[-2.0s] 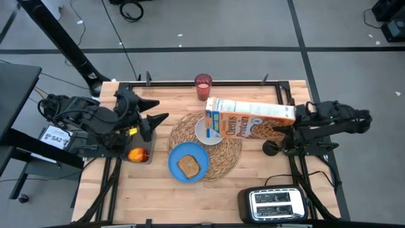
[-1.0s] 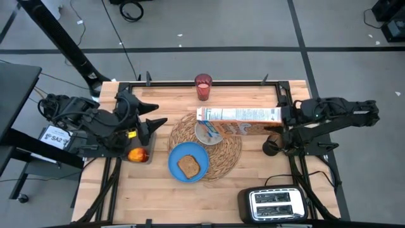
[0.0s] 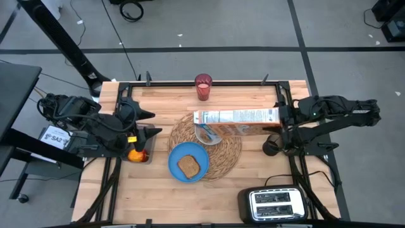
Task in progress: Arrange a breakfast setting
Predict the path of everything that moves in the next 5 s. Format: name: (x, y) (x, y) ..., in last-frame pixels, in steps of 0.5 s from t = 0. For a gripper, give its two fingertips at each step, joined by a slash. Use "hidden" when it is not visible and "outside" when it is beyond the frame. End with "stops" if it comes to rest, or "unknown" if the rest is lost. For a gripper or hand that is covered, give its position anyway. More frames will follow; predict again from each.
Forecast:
orange Cheerios cereal box: (237, 122) (236, 121) (238, 120) (246, 116) (255, 110) (265, 104) (297, 81) (346, 48) (279, 48) (252, 48) (229, 58)
robot's left gripper: (156, 116)/(162, 129) (155, 116)/(161, 129) (155, 117)/(161, 130) (155, 117)/(161, 129) (158, 115)/(165, 127) (164, 104)/(169, 115) (154, 65)/(157, 78) (192, 64)/(200, 78) (226, 81)/(227, 100) (232, 77)/(234, 95) (231, 73)/(231, 91)
robot's right gripper: (261, 128)/(260, 115) (261, 126)/(260, 113) (262, 126)/(260, 115) (269, 123)/(269, 112) (280, 120)/(279, 110) (286, 119)/(284, 108) (308, 99)/(304, 88) (342, 81)/(334, 67) (294, 83)/(289, 70) (274, 83)/(271, 71) (260, 91)/(257, 79)

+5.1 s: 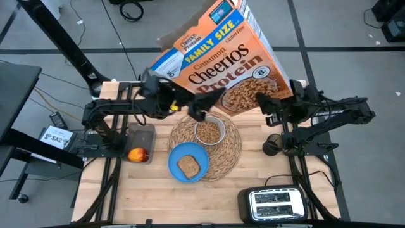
orange Cheerios cereal box: (225, 60) (225, 54) (184, 42) (155, 63) (138, 74) (133, 78) (132, 80) (131, 85) (132, 87) stops
robot's left gripper: (226, 68)/(224, 86) (221, 61)/(220, 73) (180, 48)/(184, 59) (144, 66)/(151, 70) (131, 74)/(139, 75) (128, 81)/(137, 81) (125, 84)/(138, 85) (117, 93)/(130, 93) (115, 97)/(127, 98) (119, 94)/(131, 95) (113, 97)/(126, 97)
robot's right gripper: (257, 93)/(254, 80) (253, 94)/(252, 78) (260, 104)/(261, 83) (248, 105)/(254, 87) (237, 102)/(246, 86) (250, 85)/(260, 71) (248, 90)/(257, 75) (246, 92)/(256, 78) (242, 98)/(251, 84) (239, 101)/(248, 87) (239, 99)/(248, 86)

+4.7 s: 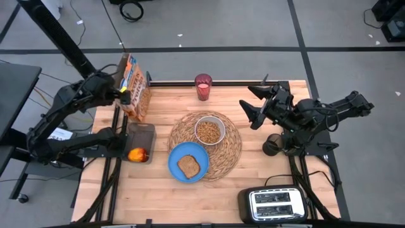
robot's left gripper: (115, 94)/(128, 94) (111, 97)/(124, 98) (117, 83)/(127, 84) (116, 79)/(130, 81) (119, 78)/(126, 83) (133, 111)/(136, 117) (159, 143)/(160, 156) (138, 138)/(141, 152) (139, 146)/(141, 159) (135, 137)/(139, 150) (137, 135)/(146, 144)

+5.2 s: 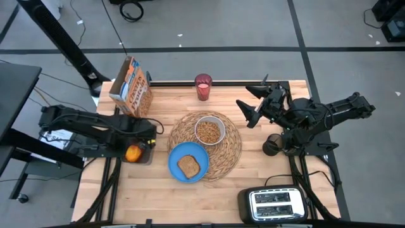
red-yellow apple: (134, 153) (134, 153) (132, 155) (135, 155) (150, 141) (179, 126) (185, 126) stops
robot's left gripper: (138, 137)/(147, 144) (137, 141)/(144, 147) (139, 146)/(141, 147) (143, 146)/(144, 147) (158, 130)/(159, 131) (184, 114)/(184, 115) (189, 116)/(190, 117) (188, 118)/(190, 120) (185, 117)/(190, 120) (184, 115)/(189, 119) (176, 104)/(180, 107)
robot's right gripper: (236, 100)/(245, 86) (236, 100)/(245, 87) (236, 100)/(245, 87) (239, 98)/(248, 84) (240, 97)/(249, 83) (240, 97)/(249, 84) (241, 98)/(249, 85) (240, 101)/(248, 87) (228, 110)/(237, 95) (218, 107)/(225, 92) (201, 94)/(207, 81)

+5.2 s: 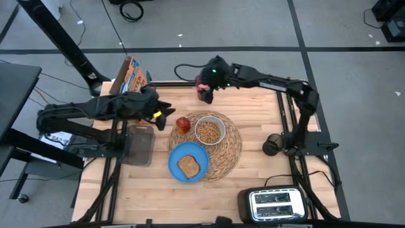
red translucent cup of milk: (203, 87) (203, 87) (202, 87) (221, 95) (232, 100) stops
robot's left gripper: (172, 105)/(175, 109) (171, 107)/(174, 111) (171, 107)/(174, 111) (171, 110)/(174, 115) (173, 112)/(175, 117) (173, 117)/(175, 122) (174, 112)/(175, 118) (174, 111)/(175, 117) (174, 113)/(175, 118) (174, 112)/(175, 118) (173, 122)/(173, 128)
robot's right gripper: (197, 92)/(202, 80) (198, 91)/(200, 85) (198, 91)/(199, 90) (221, 95)/(221, 95) (228, 104)/(228, 104) (226, 103)/(226, 103) (226, 104)/(226, 103) (227, 101)/(227, 100) (226, 102)/(227, 100) (221, 100)/(224, 92) (243, 123)/(247, 114)

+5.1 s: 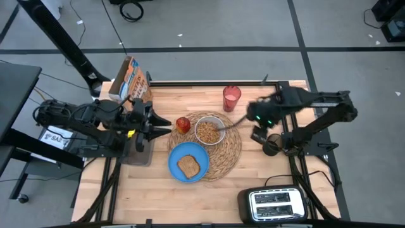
metal spoon: (274, 146) hidden hidden (274, 146) (274, 146) (274, 146) (273, 148) (271, 148) (265, 145) (237, 127) (212, 110)
robot's left gripper: (173, 124)/(172, 130) (170, 135)/(167, 143) (170, 135)/(167, 143) (170, 134)/(168, 142) (170, 134)/(168, 142) (170, 134)/(168, 142) (170, 134)/(168, 142) (173, 136)/(171, 144) (175, 143)/(173, 151) (201, 137)/(202, 151) (208, 107)/(212, 114)
robot's right gripper: (253, 132)/(257, 124) (282, 159)/(280, 150) (293, 161)/(291, 155) (288, 158)/(286, 152) (293, 156)/(291, 151) (293, 153)/(292, 152) (292, 159)/(292, 159) (288, 160)/(288, 160) (287, 159)/(287, 159) (240, 133)/(240, 133) (222, 114)/(222, 114)

